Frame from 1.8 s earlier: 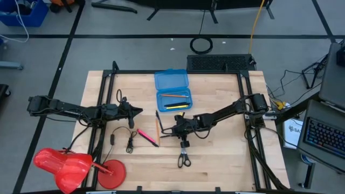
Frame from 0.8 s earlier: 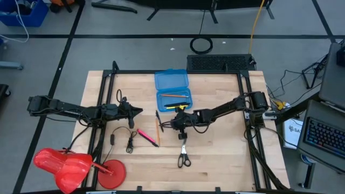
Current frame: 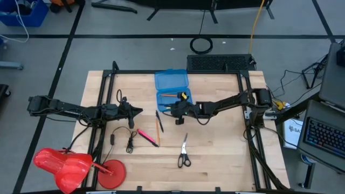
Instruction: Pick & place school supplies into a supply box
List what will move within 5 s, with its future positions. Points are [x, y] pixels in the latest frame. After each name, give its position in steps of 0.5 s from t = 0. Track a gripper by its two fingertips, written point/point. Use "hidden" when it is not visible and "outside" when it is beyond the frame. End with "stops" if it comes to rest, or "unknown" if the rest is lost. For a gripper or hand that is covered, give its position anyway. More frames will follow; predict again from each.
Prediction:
dark gray pen: [170, 106] [171, 99] [172, 96] [172, 96] [172, 98] stops
robot's right gripper: [170, 105]/[170, 104] [173, 97]/[173, 96] [173, 97]/[174, 96] [173, 97]/[173, 96] [172, 100]/[173, 97] [172, 100]/[173, 96] [165, 111]/[166, 106] [164, 118]/[165, 113] [161, 124]/[162, 120] [159, 127]/[161, 123] [160, 126]/[161, 122]

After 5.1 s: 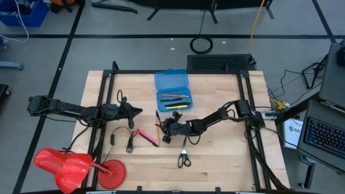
robot's right gripper: [160, 126]/[161, 122] [160, 127]/[162, 123] [162, 128]/[163, 124] [167, 134]/[168, 130] [171, 127]/[172, 123] [162, 128]/[163, 124] [161, 126]/[162, 122] [160, 127]/[162, 124] [161, 126]/[162, 124] [160, 127]/[161, 126] [160, 129]/[160, 128]

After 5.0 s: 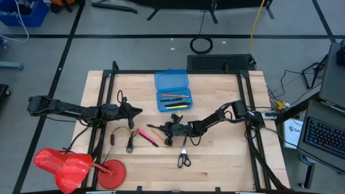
black pen: [158, 128] [158, 124] [164, 113] [168, 106] [173, 100] [176, 96] stops
robot's right gripper: [160, 129]/[160, 128] [160, 125]/[160, 124] [165, 113]/[165, 112] [168, 106]/[169, 105] [171, 103]/[172, 100] [172, 102]/[174, 99] [169, 103]/[171, 100] [164, 110]/[166, 107] [161, 122]/[163, 118] [161, 123]/[163, 119] [163, 136]/[164, 132]

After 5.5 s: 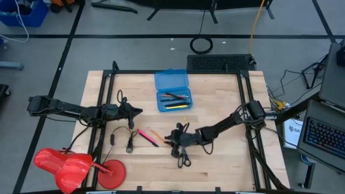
robot's right gripper: [164, 142]/[164, 139] [165, 139]/[166, 135] [163, 137]/[165, 131] [164, 133]/[166, 128] [164, 130]/[166, 128] [165, 129]/[165, 129] [165, 128]/[165, 128] [164, 127]/[164, 127] [163, 127]/[163, 127] [162, 123]/[162, 123] [161, 134]/[161, 132]

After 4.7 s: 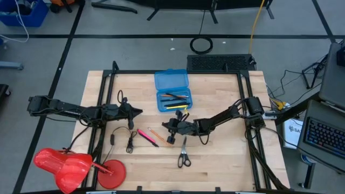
orange pencil: [160, 137] [160, 137] [160, 137] [160, 137] [160, 136] [160, 135] [161, 134] [164, 133] [169, 131] [173, 128] [176, 122]
robot's right gripper: [162, 124]/[162, 124] [161, 138]/[162, 133] [161, 141]/[163, 133] [159, 143]/[161, 137] [162, 139]/[163, 134] [166, 134]/[167, 134] [164, 134]/[164, 134] [163, 134]/[163, 133] [161, 132]/[161, 131] [164, 122]/[164, 121] [169, 107]/[169, 107]

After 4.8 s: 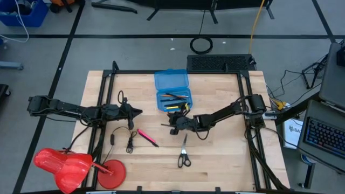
orange pencil: [176, 127] [176, 116] [176, 105] [177, 99] stops
robot's right gripper: [168, 113]/[168, 113] [171, 102]/[171, 102] [171, 99]/[172, 96] [162, 113]/[163, 110] [158, 133]/[158, 130] [154, 144]/[154, 140] [155, 148]/[155, 144] [152, 156]/[153, 152] [155, 160]/[155, 156] [156, 159]/[156, 155] [153, 150]/[154, 147]

